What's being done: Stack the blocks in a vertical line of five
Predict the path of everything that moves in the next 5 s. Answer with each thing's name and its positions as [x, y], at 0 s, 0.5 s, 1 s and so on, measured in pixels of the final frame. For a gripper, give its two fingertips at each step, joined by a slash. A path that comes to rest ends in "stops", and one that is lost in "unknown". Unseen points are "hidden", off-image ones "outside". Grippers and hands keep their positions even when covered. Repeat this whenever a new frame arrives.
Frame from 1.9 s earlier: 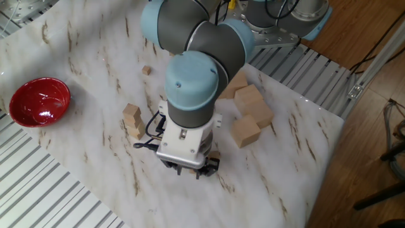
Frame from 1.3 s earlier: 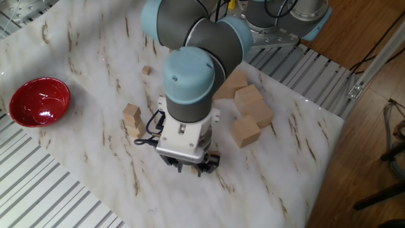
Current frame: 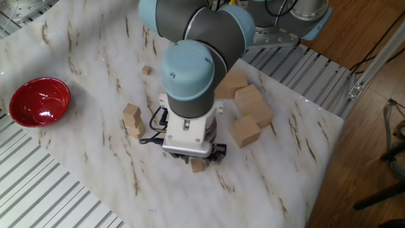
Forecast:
small wooden cube: [197, 165] [197, 165] [197, 165] [197, 165] [197, 165] [194, 165] [183, 157] [172, 150] [163, 139] [151, 124] [147, 123]
gripper: [209, 163]/[190, 160] [206, 158]/[187, 157] [207, 157]/[187, 157] [207, 158]/[187, 158] [204, 162]/[191, 162] [200, 162]/[192, 162] [187, 155]/[178, 154] [171, 136]/[162, 135] [168, 125]/[158, 124] [156, 121]/[146, 118] [154, 121]/[144, 117]

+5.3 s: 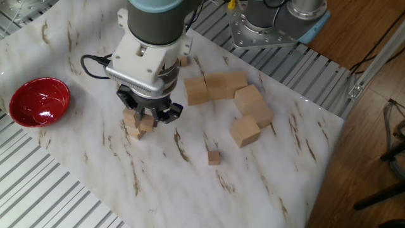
small wooden cube: [147, 123] [147, 123] [147, 123] [131, 112] [125, 108] [125, 108] [124, 108] [120, 109] [122, 107] [124, 106] [125, 106]
gripper: [154, 121]/[145, 117] [151, 119]/[141, 115] [138, 111]/[128, 108] [133, 105]/[123, 102] [134, 107]/[125, 104] [133, 107]/[124, 104] [130, 106]/[121, 102] [127, 105]/[118, 102] [127, 108]/[117, 104] [128, 110]/[119, 107] [130, 107]/[120, 103]

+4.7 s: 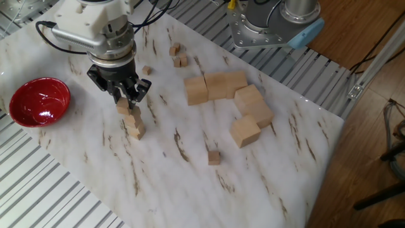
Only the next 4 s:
gripper: [132, 105]/[121, 102] [133, 107]/[123, 104] [133, 108]/[124, 105] [135, 107]/[125, 104] [134, 105]/[125, 102] [135, 105]/[125, 102] [138, 106]/[123, 102] [139, 106]/[123, 102] [140, 102]/[117, 98]

